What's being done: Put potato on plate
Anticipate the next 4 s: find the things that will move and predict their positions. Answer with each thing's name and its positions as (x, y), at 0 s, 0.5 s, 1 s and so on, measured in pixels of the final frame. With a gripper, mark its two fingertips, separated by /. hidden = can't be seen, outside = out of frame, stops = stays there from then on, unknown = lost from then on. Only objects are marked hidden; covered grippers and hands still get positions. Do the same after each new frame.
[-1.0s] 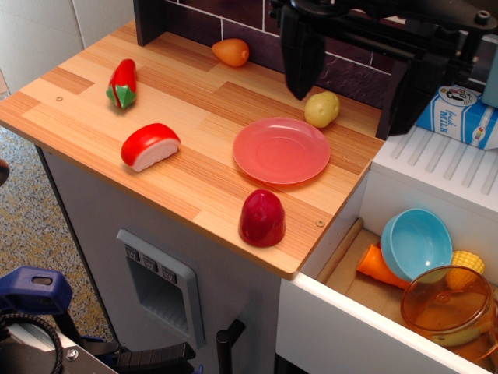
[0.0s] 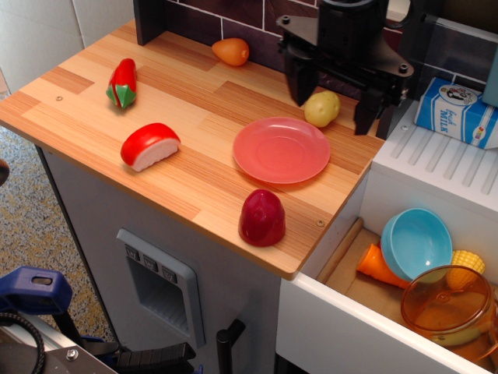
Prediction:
yellow toy potato: (321, 109) (321, 109) (321, 109) (321, 109) (321, 109) (318, 111) (314, 82) (297, 93) (275, 130)
black robot gripper: (300, 105)/(360, 134) (321, 102)/(374, 132) (301, 83)/(345, 109) (292, 91)/(332, 115) (293, 109)/(333, 131) (299, 118)/(330, 135) (292, 89)/(324, 108) (273, 102)/(308, 122) (252, 140)/(289, 157)

